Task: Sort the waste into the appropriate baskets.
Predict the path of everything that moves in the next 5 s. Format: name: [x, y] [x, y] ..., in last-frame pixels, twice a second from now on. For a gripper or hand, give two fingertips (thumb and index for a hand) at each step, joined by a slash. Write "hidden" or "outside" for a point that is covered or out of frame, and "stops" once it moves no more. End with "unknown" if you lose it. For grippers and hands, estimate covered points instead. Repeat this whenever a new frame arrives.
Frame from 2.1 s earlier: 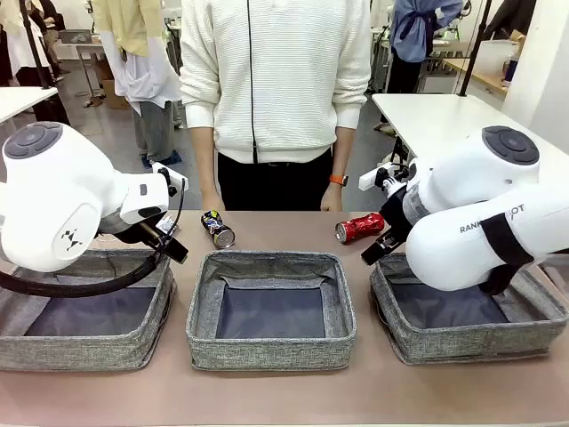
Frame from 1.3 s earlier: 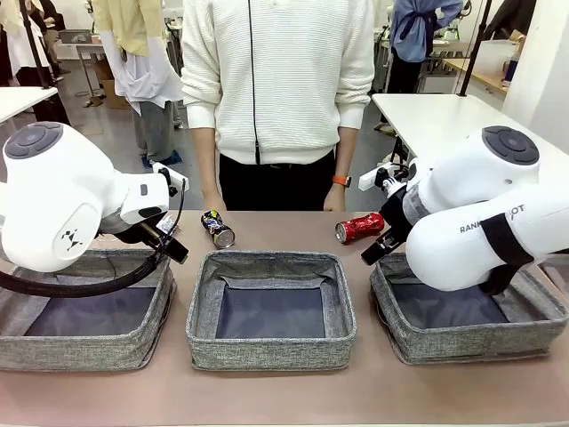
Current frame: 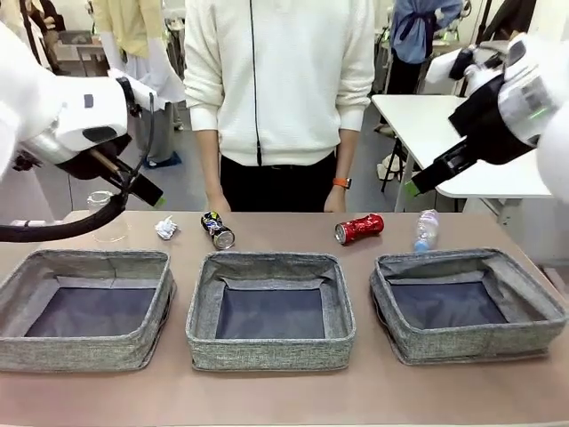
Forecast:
hand on the left: [229, 213]/[222, 224] [229, 213]/[222, 224] [229, 213]/[221, 224] [228, 213]/[221, 224] [194, 194]/[177, 199] [168, 182]/[141, 183] [155, 181]/[122, 180] stops
robot's left gripper: [157, 200]/[121, 176] [141, 188]/[112, 178] outside outside outside outside outside outside outside outside [80, 229]/[64, 233]
robot's right gripper: [447, 166]/[411, 187] [437, 192]/[407, 201] outside outside outside stops

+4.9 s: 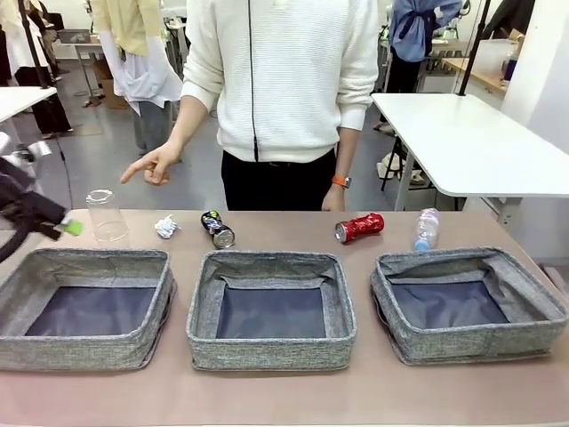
robot's left gripper: [73, 234]/[54, 239] [77, 223]/[64, 227] [33, 219]/[33, 206] [28, 225]/[32, 207] [45, 238]/[56, 210] [57, 245]/[69, 219] [69, 246]/[82, 220] [81, 231]/[91, 205] [88, 234]/[95, 210] [97, 221]/[100, 198] [103, 218]/[106, 195]

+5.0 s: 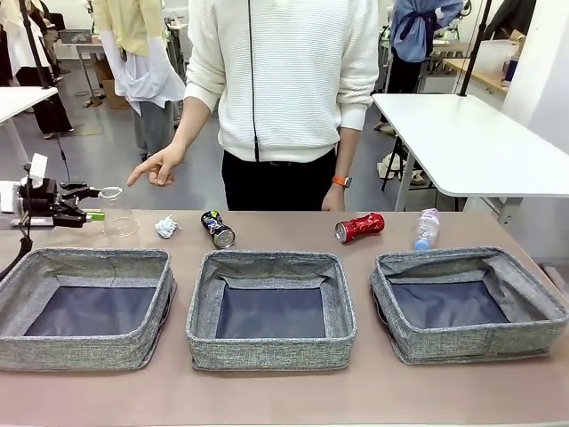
clear plastic cup: [117, 213] [125, 211] [132, 210] [141, 209] [143, 210] [143, 210] [147, 212] [148, 213] [144, 212] [120, 202] [53, 169]
hand on the left: [161, 183]/[129, 185] [163, 183]/[133, 185] [165, 183]/[138, 185] [170, 181]/[144, 182] [171, 179]/[143, 180] [172, 177]/[145, 178] [189, 180]/[164, 181] [196, 180]/[171, 183] [196, 180]/[171, 183] [200, 182]/[175, 185] [221, 203]/[212, 210]
hand on the right: [323, 214]/[329, 225] [322, 214]/[329, 225] [322, 214]/[328, 225] [321, 214]/[327, 225] [321, 214]/[327, 225] [321, 214]/[327, 225] [321, 214]/[327, 225] [322, 214]/[328, 225] [323, 214]/[329, 224] [328, 212]/[334, 224] [338, 212]/[343, 222]
robot's left gripper: [103, 218]/[106, 195] [116, 213]/[117, 203] [118, 214]/[120, 203] [125, 215]/[126, 204] [122, 218]/[125, 202] [127, 215]/[131, 198] [153, 216]/[157, 201] [156, 220]/[160, 208] [152, 216]/[154, 212] [136, 209]/[137, 208] [68, 174]/[68, 174]

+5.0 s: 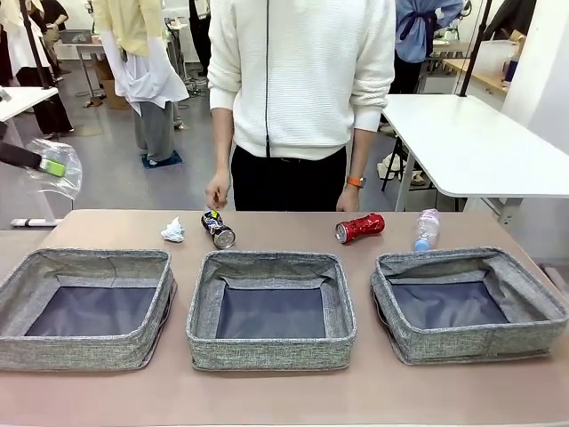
clear plastic cup: [53, 169] [40, 177] [46, 168] [154, 130] [234, 132] [247, 117] [244, 107] [245, 97] [250, 61] stops
hand on the left: [221, 203]/[212, 210] [207, 211]/[199, 221] [202, 213]/[194, 223] [203, 213]/[195, 223] [218, 213]/[210, 224] [227, 213]/[220, 224] [227, 213]/[220, 224] [230, 213]/[223, 224] [232, 213]/[225, 224] stops
hand on the right: [338, 212]/[343, 222] [313, 212]/[320, 223] [307, 213]/[313, 224] [310, 213]/[317, 223] [322, 215]/[328, 225] [327, 216]/[333, 227] stops
robot's left gripper: [68, 174]/[68, 174] [53, 187]/[53, 189] [61, 178]/[62, 180] [188, 121]/[186, 125] [258, 144]/[254, 145] [265, 118]/[260, 119] [266, 117]/[262, 118] [266, 113]/[261, 114] [271, 74]/[266, 75] stops

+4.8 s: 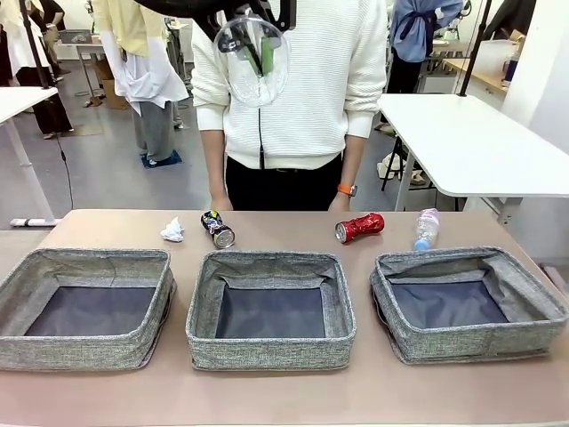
clear plastic cup: [252, 61] [252, 61] [252, 61] [252, 61] [257, 125] [263, 206] [268, 286] [269, 296] [284, 305] [295, 313] [295, 316]
hand on the left: [232, 213]/[225, 224] [241, 211]/[233, 223] [270, 205]/[258, 223] [284, 209]/[266, 231] [284, 211]/[265, 234] [283, 211]/[265, 233] [283, 211]/[265, 233] [283, 211]/[265, 233] [276, 208]/[260, 228] [261, 207]/[247, 223] [241, 209]/[229, 219]
hand on the right: [328, 216]/[333, 227] [328, 216]/[333, 227] [329, 216]/[334, 226] [329, 215]/[334, 226] [329, 215]/[334, 226] [328, 215]/[334, 226] [328, 215]/[334, 226] [328, 215]/[334, 226] [327, 215]/[333, 226] [320, 214]/[326, 225] [310, 213]/[316, 224]
robot's left gripper: [272, 77]/[267, 78] [272, 77]/[267, 78] [272, 77]/[267, 78] [272, 77]/[267, 78] [272, 77]/[267, 79] [289, 178]/[284, 179] [278, 306]/[274, 306] [285, 283]/[268, 283] [292, 283]/[259, 284] [297, 272]/[249, 274] [166, 195]/[130, 217]

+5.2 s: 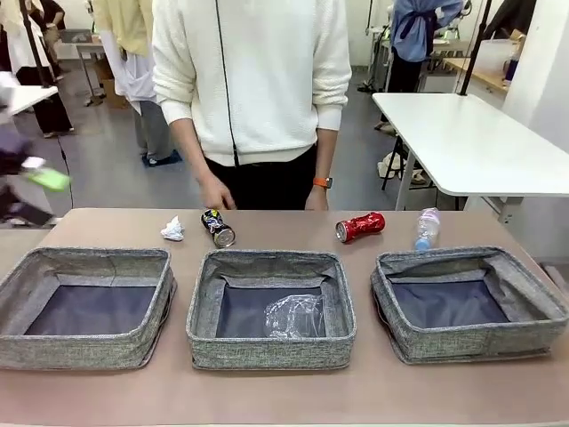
hand on the left: [234, 209]/[222, 218] [226, 211]/[216, 220] [218, 212]/[209, 221] [211, 213]/[203, 223] [223, 213]/[216, 224] stops
hand on the right: [306, 213]/[312, 223] [305, 213]/[311, 223] [304, 213]/[310, 223] [303, 213]/[309, 223] [309, 205]/[309, 211] [331, 179]/[343, 196] [334, 177]/[357, 198] [333, 177]/[357, 198] [332, 179]/[355, 198] [329, 180]/[352, 197] [327, 180]/[349, 197]
robot's left gripper: [70, 190]/[58, 221] outside outside stops
robot's right gripper: outside outside outside outside outside outside [561, 221]/[566, 191] [419, 207]/[411, 213] [423, 205]/[417, 219] [387, 193]/[393, 216] [363, 212]/[369, 233]

